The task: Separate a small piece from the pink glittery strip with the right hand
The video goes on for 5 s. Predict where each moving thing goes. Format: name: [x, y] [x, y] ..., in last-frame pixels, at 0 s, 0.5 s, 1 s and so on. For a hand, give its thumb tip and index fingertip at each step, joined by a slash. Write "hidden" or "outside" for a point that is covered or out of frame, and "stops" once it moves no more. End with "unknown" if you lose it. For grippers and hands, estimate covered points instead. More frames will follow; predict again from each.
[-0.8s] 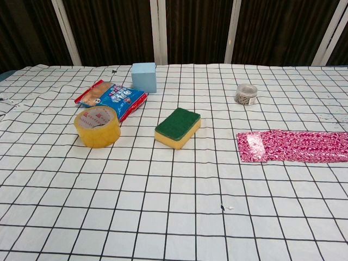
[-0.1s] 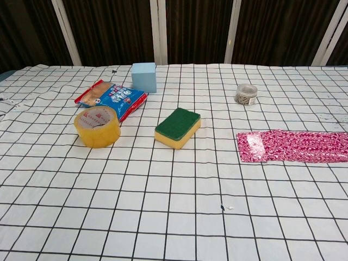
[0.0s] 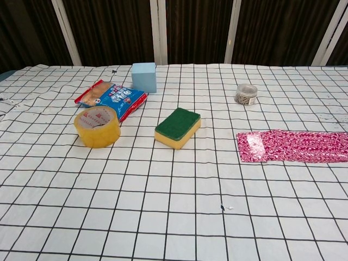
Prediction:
pink patterned card: [252, 147] [252, 147] [252, 147] [252, 147] [252, 147] [252, 147] [250, 148] [238, 151] [226, 154] [218, 157] [214, 159]
right robot hand: outside outside [347, 122]/[308, 94] [295, 148]/[260, 126] [282, 160]/[250, 140] [278, 163]/[249, 145] [276, 165]/[247, 147] [261, 169]/[232, 150] [248, 173]/[218, 154] [237, 172]/[208, 152] [245, 161]/[216, 141]

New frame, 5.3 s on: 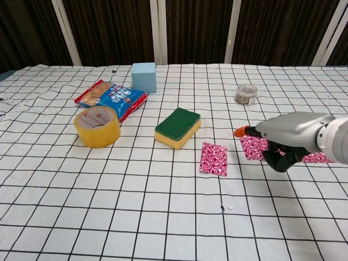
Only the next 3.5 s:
pink patterned card: [254, 146] [254, 146] [254, 147] [257, 153] [263, 164] [277, 175] [291, 191] [295, 196]
right robot hand: [263, 153]/[235, 133] [276, 162]/[249, 144] [276, 166]/[247, 147] [278, 172]/[248, 154] [288, 185]/[254, 165] [309, 201]/[268, 177] [329, 219]/[282, 192] [331, 205]/[275, 169]

